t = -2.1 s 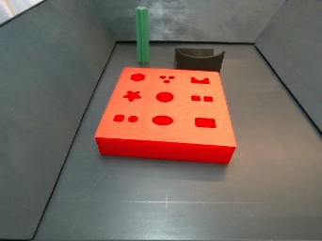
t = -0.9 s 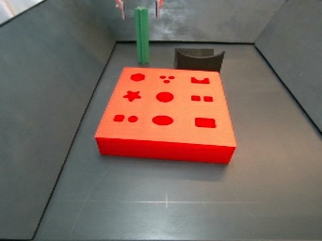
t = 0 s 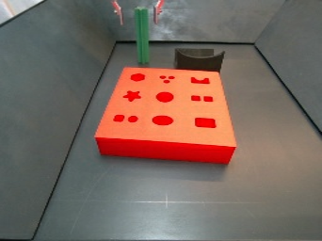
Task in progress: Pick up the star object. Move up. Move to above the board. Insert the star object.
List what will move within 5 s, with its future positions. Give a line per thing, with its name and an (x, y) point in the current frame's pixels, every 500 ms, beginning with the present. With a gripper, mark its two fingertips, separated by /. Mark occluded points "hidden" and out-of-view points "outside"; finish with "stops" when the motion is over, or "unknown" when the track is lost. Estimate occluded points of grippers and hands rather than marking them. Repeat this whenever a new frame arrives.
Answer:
green star-shaped peg: (142, 35) (139, 35) (140, 35) (141, 33) (141, 23) (139, 9) (140, 0) (144, 0) (149, 0) (155, 0) (140, 0)
gripper: (155, 24)/(125, 25) (146, 25)/(133, 25) (148, 24)/(134, 25) (147, 23)/(134, 24) (147, 7)/(133, 8) outside outside outside outside outside outside

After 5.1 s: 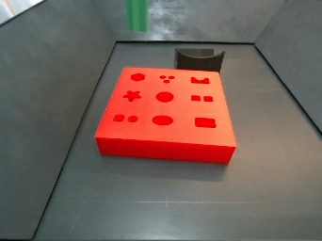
green star-shaped peg: (136, 0) (140, 13) (144, 27) (148, 40) (141, 47) (135, 54) (131, 58) (130, 66) (130, 76) (131, 80) (133, 80)
gripper: outside outside (158, 8)/(135, 8) (161, 27)/(139, 28) (154, 39)/(133, 40) (146, 40)/(125, 42) (143, 41)/(121, 43) (142, 51)/(121, 53) (141, 68)/(122, 70) (141, 69)/(122, 70) (144, 69)/(124, 71)

